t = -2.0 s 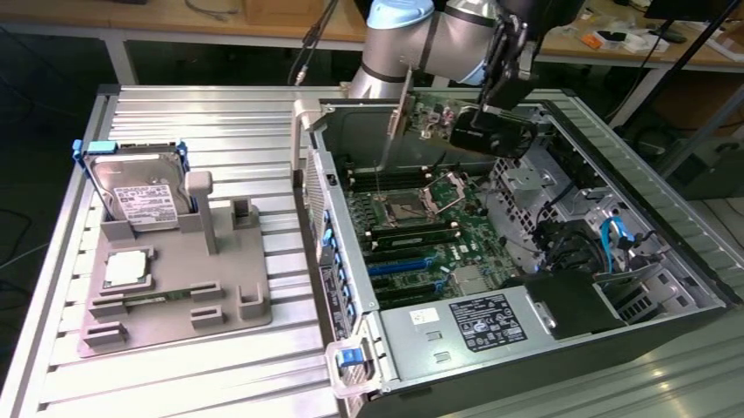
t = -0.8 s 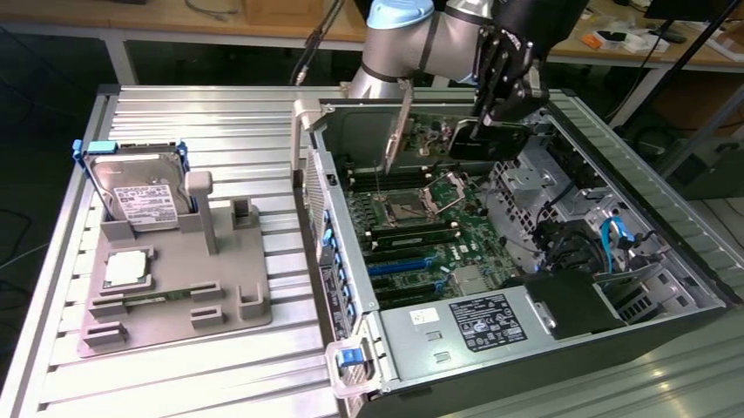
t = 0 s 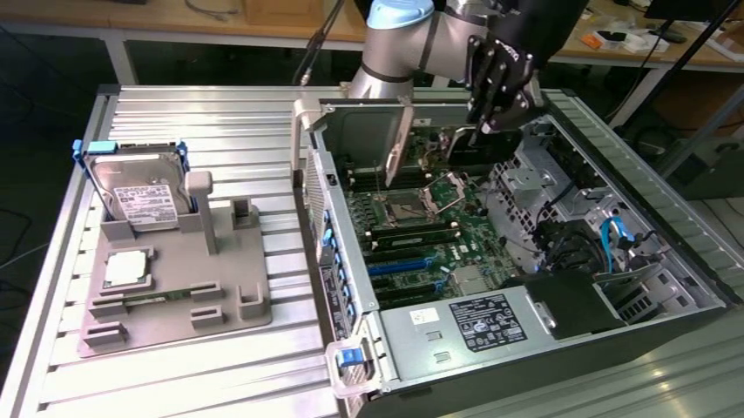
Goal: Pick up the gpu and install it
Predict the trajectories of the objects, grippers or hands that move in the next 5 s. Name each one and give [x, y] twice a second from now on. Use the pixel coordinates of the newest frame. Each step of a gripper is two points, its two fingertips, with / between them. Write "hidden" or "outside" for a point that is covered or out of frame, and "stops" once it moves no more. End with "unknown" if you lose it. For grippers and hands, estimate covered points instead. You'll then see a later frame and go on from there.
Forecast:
graphics card: [456, 146] [455, 153] [452, 160] [450, 165] [449, 169] [448, 170] [448, 170] [448, 171] [445, 177] [442, 183] [440, 191]
gripper: [471, 131]/[477, 141] [469, 136]/[476, 145] [467, 142]/[474, 152] [465, 150]/[471, 159] [464, 152]/[471, 162] [464, 152]/[471, 162] [464, 152]/[471, 162] [463, 154]/[470, 163] [458, 160]/[465, 170] [457, 167]/[464, 177] [457, 169]/[463, 179]

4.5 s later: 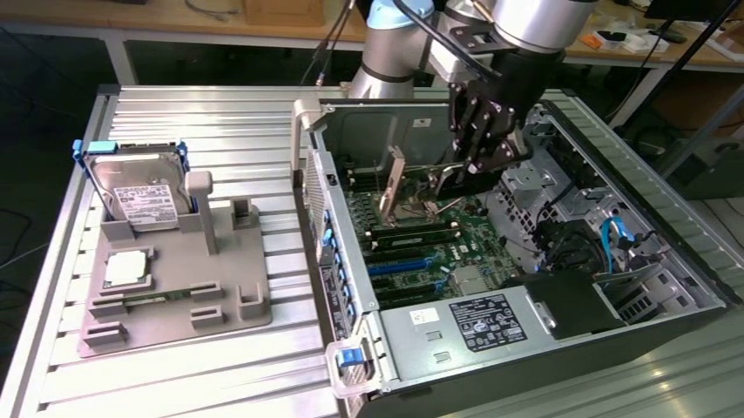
graphics card: [442, 183] [440, 191] [438, 198] [436, 205] [434, 212] [430, 217] [425, 223] [423, 228] [420, 232] [416, 237] [413, 241]
gripper: [457, 167]/[464, 177] [457, 169]/[463, 179] [455, 178]/[461, 188] [456, 188]/[461, 198] [455, 197]/[461, 207] [450, 202]/[455, 213] [443, 207]/[448, 217] [439, 210]/[444, 220] [440, 216]/[444, 227] [435, 223]/[439, 234] [428, 227]/[433, 237]

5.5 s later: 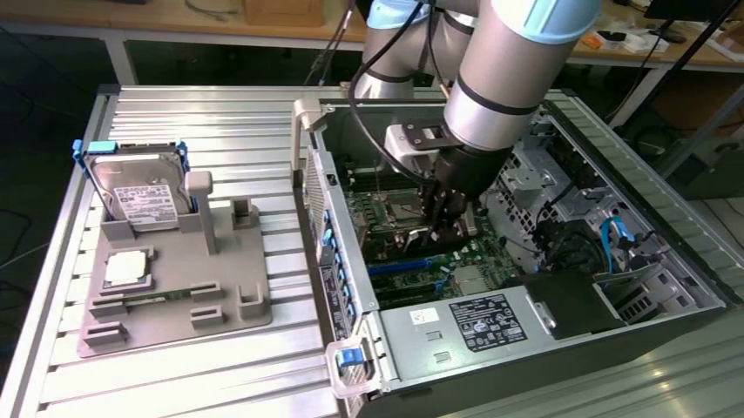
gripper: [425, 230]/[429, 240] [423, 231]/[427, 242] [422, 232]/[426, 242] [419, 232]/[423, 243] [414, 234]/[418, 245] [411, 235]/[415, 246] stops

